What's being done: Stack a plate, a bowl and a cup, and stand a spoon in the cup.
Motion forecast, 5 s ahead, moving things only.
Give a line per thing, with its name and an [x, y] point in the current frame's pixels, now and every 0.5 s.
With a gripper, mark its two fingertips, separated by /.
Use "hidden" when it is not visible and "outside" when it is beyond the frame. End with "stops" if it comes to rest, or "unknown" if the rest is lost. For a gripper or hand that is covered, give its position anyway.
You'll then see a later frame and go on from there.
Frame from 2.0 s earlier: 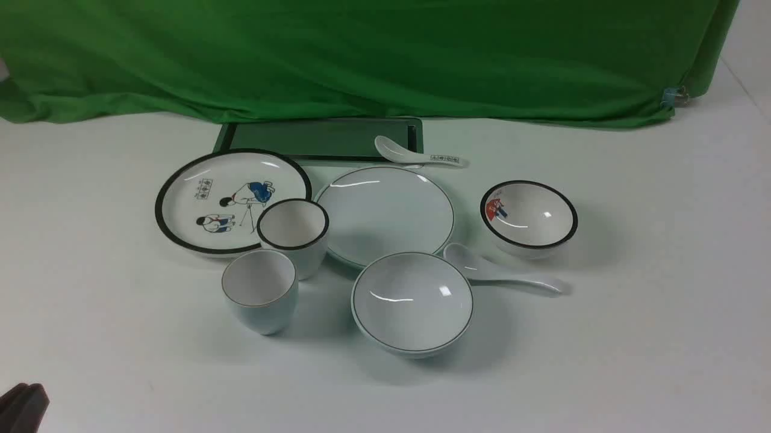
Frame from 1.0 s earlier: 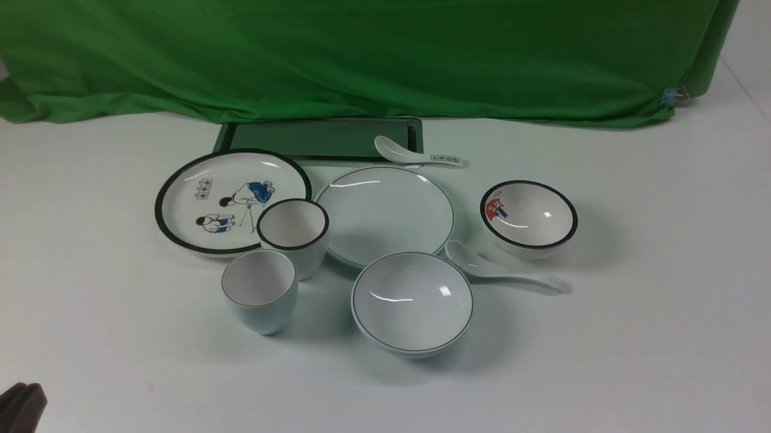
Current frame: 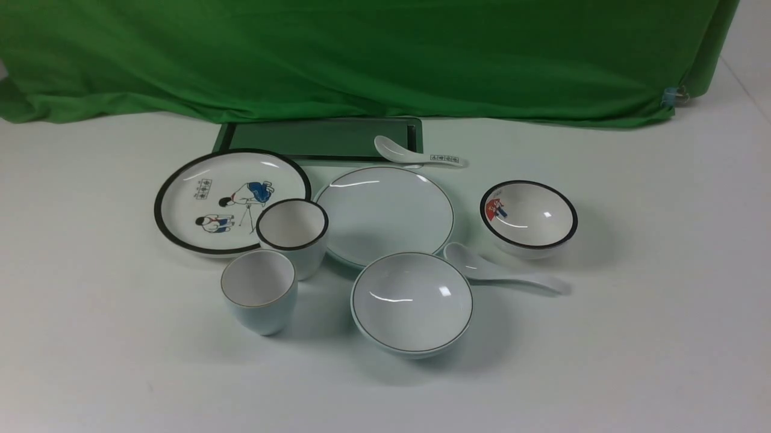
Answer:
pale blue bowl: [412, 304] [412, 304] [412, 304] [412, 304] [412, 304] [406, 284] [392, 234] [385, 201] stops
pale blue cup: [260, 291] [260, 291] [260, 291] [260, 291] [260, 291] [260, 291] [259, 292] [257, 293] [251, 293] [245, 295] [272, 240]
robot's left gripper: outside outside [46, 136]/[50, 136] [228, 255]/[231, 255] [219, 263]/[250, 273] [209, 263]/[258, 276] [219, 274]/[267, 283] [243, 265]/[258, 268] [217, 266]/[267, 276] [196, 263]/[245, 272] [217, 296]/[221, 296]
robot's right gripper: outside outside [754, 410]/[755, 409] [528, 329]/[563, 313] [445, 277]/[464, 270] [455, 286]/[460, 283] [434, 198]/[439, 195] [432, 176]/[437, 174] [418, 175]/[429, 171] [436, 196]/[451, 189] [468, 144]/[485, 134]

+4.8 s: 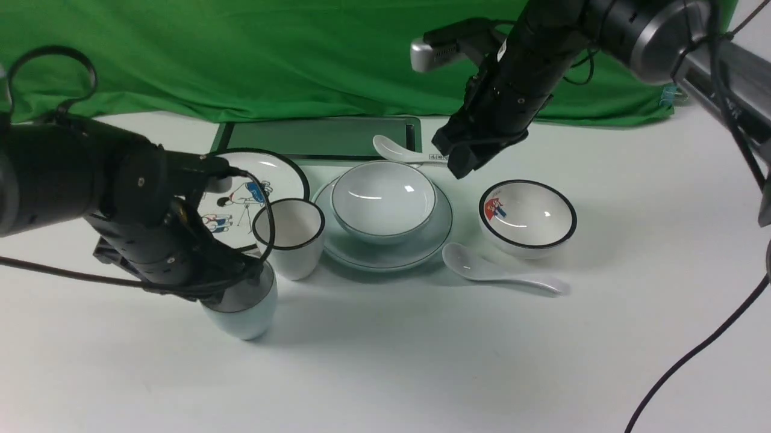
pale blue cup: [240, 298] [320, 152] [348, 170] [375, 188] [381, 191] stops
plain white spoon: [499, 271] [499, 271] [499, 271] [499, 271] [497, 268] [504, 274] [498, 272] [547, 309] [585, 338] [533, 300] [388, 120]
robot's left gripper: [204, 290]/[220, 293] [294, 151]/[298, 152] [363, 173]/[366, 174] [331, 154]/[365, 164] [267, 25]/[293, 32] [151, 176]/[162, 181] [172, 232]/[182, 237] [177, 232]/[187, 236] [177, 230]/[188, 235] [181, 232]/[192, 236] [197, 226]/[207, 229]
robot's right gripper: [454, 169]/[469, 160] [486, 92]/[504, 81] [531, 234]/[548, 222] [528, 306]/[547, 288] [526, 318]/[546, 296] [564, 260]/[577, 255] [457, 245]/[457, 244] [470, 288]/[471, 287] [527, 288]/[553, 276] [519, 309]/[531, 303] [369, 82]/[382, 76]

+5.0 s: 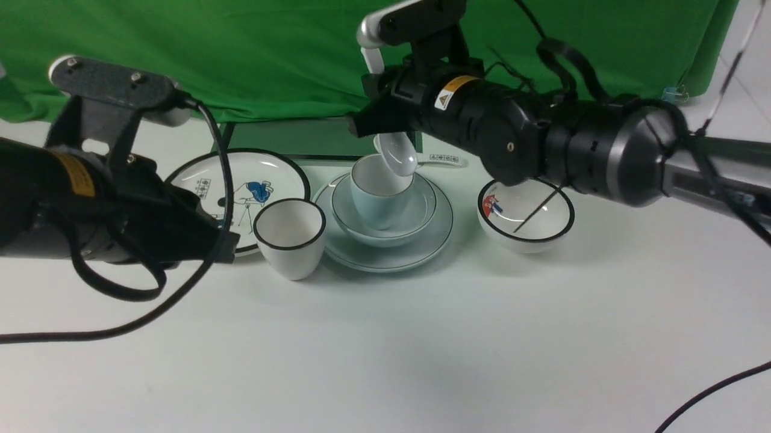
plain white spoon: [388, 120] [373, 153] stops
robot's left gripper: [197, 226]/[207, 229] [179, 186]/[190, 189] [7, 189]/[8, 189] [43, 267]/[43, 268] [46, 272]/[46, 272] [46, 272]/[47, 273] [46, 272]/[47, 273] [46, 272]/[47, 273] outside [33, 400]/[34, 400] [32, 397]/[33, 397]
robot's right gripper: [369, 82]/[382, 76] [357, 124]/[376, 118] [449, 33]/[451, 32] [600, 252]/[601, 251] [675, 322]/[676, 321] outside outside outside outside stops

